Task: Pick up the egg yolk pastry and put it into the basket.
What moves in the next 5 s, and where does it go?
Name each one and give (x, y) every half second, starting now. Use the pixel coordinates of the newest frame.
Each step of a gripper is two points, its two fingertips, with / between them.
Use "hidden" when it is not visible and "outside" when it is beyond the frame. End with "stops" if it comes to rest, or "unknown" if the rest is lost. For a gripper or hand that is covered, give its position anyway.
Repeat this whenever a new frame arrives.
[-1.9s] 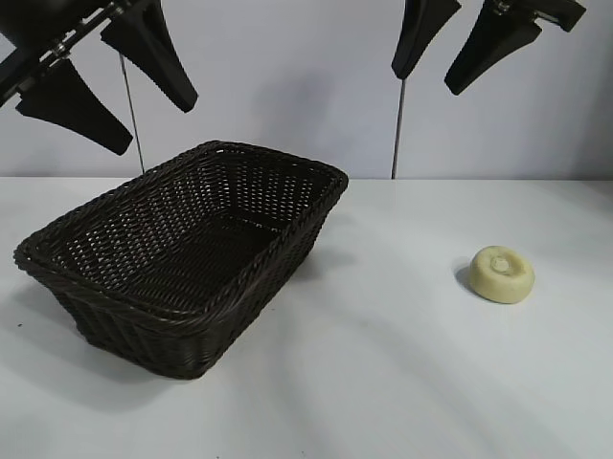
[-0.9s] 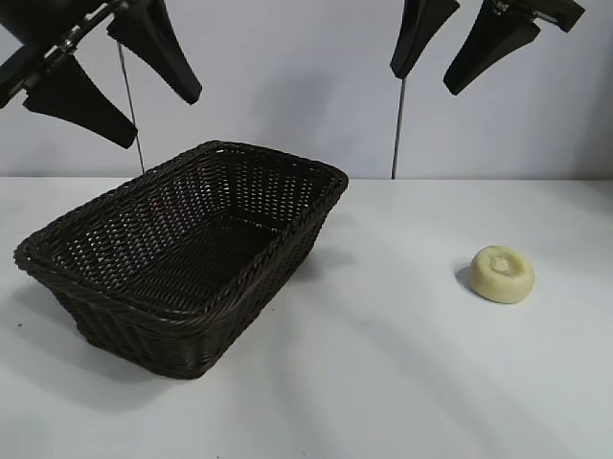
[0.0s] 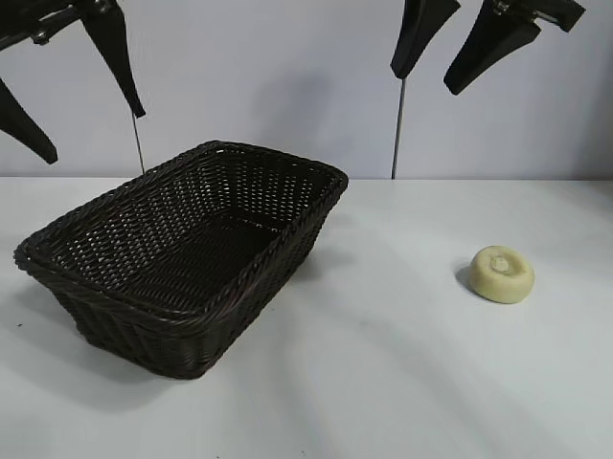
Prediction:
dark wicker basket: (182, 253) (182, 253) (182, 253) (182, 253) (182, 253) (182, 253) (185, 253) (201, 251) (218, 241) (238, 229) (266, 213)
robot's left gripper: (67, 159)/(129, 131) (64, 187)/(130, 159) (53, 247)/(117, 213) (37, 247)/(96, 214) (19, 279)/(80, 244) (64, 325)/(117, 287) (87, 352)/(133, 317) (108, 340)/(118, 332) (95, 314)/(106, 307) (93, 263)/(104, 257) (124, 227)/(134, 223)

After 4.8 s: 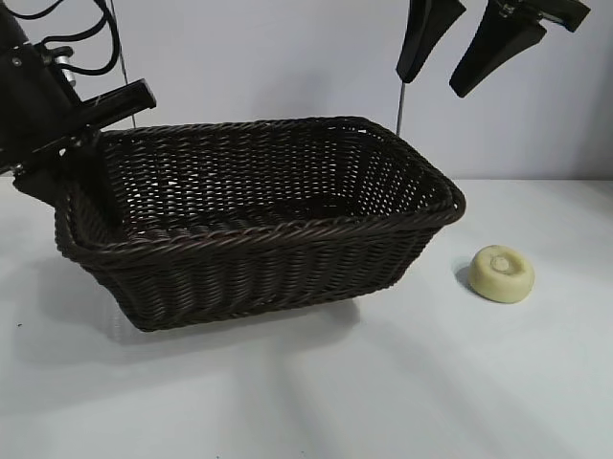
dark wicker basket: (257, 220) (278, 222) (292, 248) (294, 245) (292, 247) (288, 258) (288, 264) (290, 269) stops
robot's left gripper: (110, 241)/(120, 237) (143, 208)/(152, 205) (160, 245)/(169, 243) (168, 243)/(177, 241) (170, 241)/(178, 239) (165, 258)/(174, 256) (166, 260)/(175, 257) (158, 260)/(193, 251) (129, 219)/(165, 214) (106, 100)/(145, 87) (139, 100)/(178, 74)

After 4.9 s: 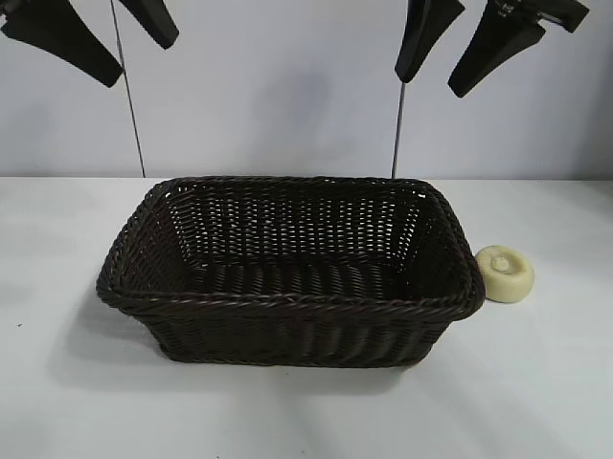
pale yellow egg yolk pastry: (502, 274) (502, 274) (502, 274) (502, 274) (502, 274) (502, 274) (502, 274) (502, 275) (510, 237) (524, 167) (518, 122)
robot's left gripper: (130, 81)/(170, 56) (150, 111)/(188, 84) stops
robot's right gripper: (433, 73)/(469, 79) (428, 69)/(464, 75) (432, 72)/(468, 78) (504, 78)/(541, 81) (580, 82)/outside (543, 171)/(588, 174) (514, 235)/(555, 240) (504, 262)/(545, 268) (515, 277)/(526, 278) (534, 186)/(541, 187) (543, 119)/(550, 121)

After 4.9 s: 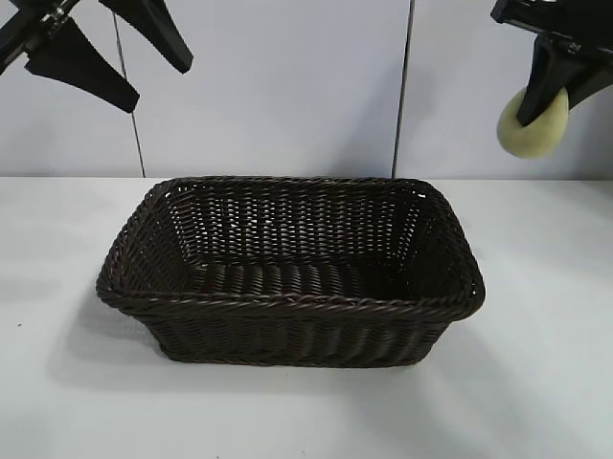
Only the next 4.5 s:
pale yellow egg yolk pastry: (533, 121) (439, 128) (345, 171) (323, 215) (319, 264) (319, 272) stops
robot's right gripper: (549, 121)/(557, 122) (440, 121)/(447, 123) (344, 160)/(351, 161) (332, 217)/(339, 217) (314, 208)/(351, 212) (319, 109)/(361, 118) (368, 59)/(411, 66) (439, 49)/(481, 60) (450, 114)/(493, 122) (450, 114)/(493, 122)

